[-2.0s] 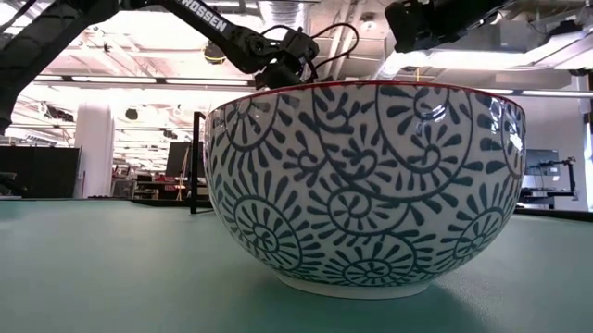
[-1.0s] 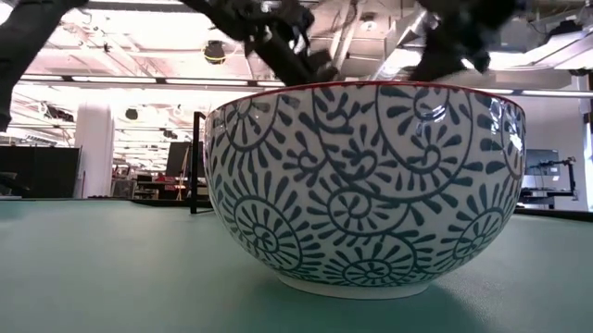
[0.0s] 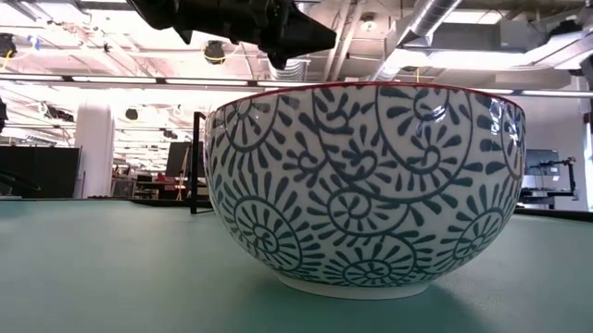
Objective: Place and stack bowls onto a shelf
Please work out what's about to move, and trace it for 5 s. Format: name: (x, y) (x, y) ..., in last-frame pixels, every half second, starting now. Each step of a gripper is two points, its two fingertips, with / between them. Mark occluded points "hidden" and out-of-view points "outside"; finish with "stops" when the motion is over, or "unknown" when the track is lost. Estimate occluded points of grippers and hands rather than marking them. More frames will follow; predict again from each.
robot's left gripper: (333, 42)/(334, 36) (326, 65)/(328, 60) (343, 52)/(344, 46) (359, 82)/(359, 73) (359, 101)/(365, 100) (352, 107)/(353, 107) (351, 110)/(352, 110) (345, 118)/(346, 118) (340, 119)/(340, 119) (328, 95)/(328, 95) (337, 132)/(337, 132)
robot's right gripper: outside outside (488, 147)/(489, 148) (418, 141)/(420, 142) (399, 128)/(401, 129) (389, 103)/(392, 103) (376, 76)/(378, 76) (365, 62)/(365, 62) (380, 67)/(382, 68) (425, 107)/(426, 109) (438, 110)/(439, 112)

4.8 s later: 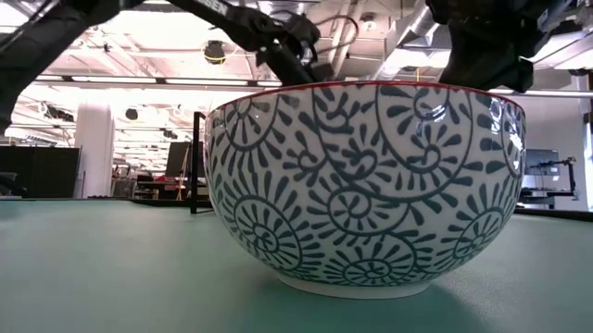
white bowl with green swirls and red interior: (365, 185) (365, 185) (365, 185) (365, 185) (365, 185) (365, 185) (365, 185) (365, 185) (364, 185) (338, 164) (333, 162)
robot's left gripper: (333, 121)/(334, 120) (334, 136)/(338, 135) (328, 137)/(335, 136) (320, 146)/(326, 146) (338, 121)/(344, 122) (331, 111)/(336, 109) (267, 35)/(266, 29) (217, 67)/(209, 60) (253, 52)/(243, 42) (249, 68)/(240, 57) (243, 90)/(229, 80)
robot's right gripper: (430, 111)/(432, 113) (443, 109)/(444, 111) (441, 110)/(443, 111) (439, 107)/(440, 109) (435, 107)/(436, 109) (419, 112)/(424, 116) (375, 117)/(389, 131) (350, 180)/(366, 198) (355, 174)/(370, 197) (376, 225)/(387, 247) (394, 226)/(402, 239)

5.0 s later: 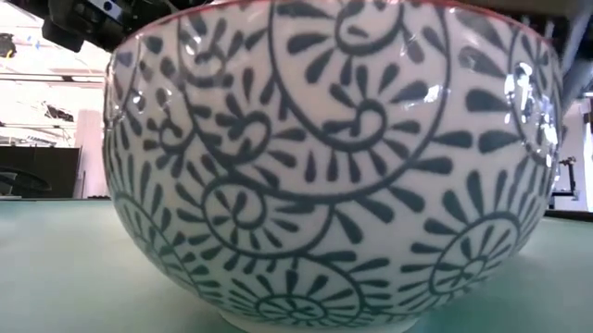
white bowl with green swirls and red interior: (333, 162) (377, 150) (422, 139) (413, 162) (395, 164) (370, 159) (355, 145) (357, 140) (373, 164) (390, 189) (398, 160)
robot's left gripper: (243, 90)/(229, 80) (238, 91)/(224, 80) (238, 94)/(224, 84) (241, 96)/(229, 86) (259, 93)/(252, 83) (285, 60)/(284, 49) (321, 110)/(325, 108) (326, 118)/(328, 117) (326, 122)/(326, 122) (318, 131)/(320, 130) (339, 98)/(343, 96)
robot's right gripper: (394, 226)/(402, 239) (398, 130)/(404, 170) (429, 233)/(428, 249) (395, 192)/(396, 194) (426, 142)/(426, 143) (387, 136)/(388, 137) (370, 122)/(371, 121) (370, 110)/(370, 110) (363, 105)/(364, 104) (394, 168)/(395, 168) (410, 170)/(411, 169)

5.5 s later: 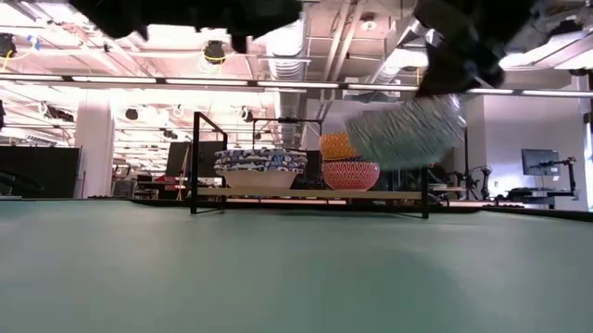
white bowl with green swirls and red interior: (406, 132) (358, 82) (353, 118) (349, 140) stops
robot's left gripper: (304, 16)/(307, 10) (254, 3)/outside (248, 30)/(250, 26) (247, 43)/(250, 40) (246, 48)/(249, 45) (239, 41)/(241, 37) (188, 42)/(188, 36) (178, 49)/(177, 43) (179, 60)/(179, 54) (180, 66)/(180, 60) (189, 70)/(188, 66)
robot's right gripper: (411, 114)/(412, 114) (365, 66)/(366, 67) (361, 105)/(362, 105) (361, 133)/(363, 133) (363, 102)/(371, 107) (369, 40)/(373, 52) outside outside (460, 20)/(460, 20) (484, 43)/(484, 43) (476, 60)/(476, 60)

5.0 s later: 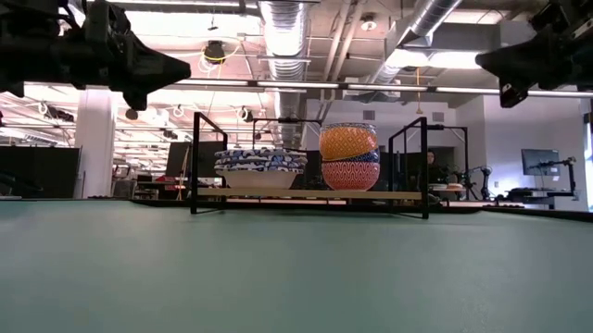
robot's left gripper: (189, 70)/(188, 66) (180, 72)/(180, 72) (154, 66)/(154, 66) (150, 88)/(150, 88) (151, 93)/(151, 93) stops
robot's right gripper: (476, 60)/(476, 60) (471, 86)/(471, 86) (473, 89)/(473, 89) stops

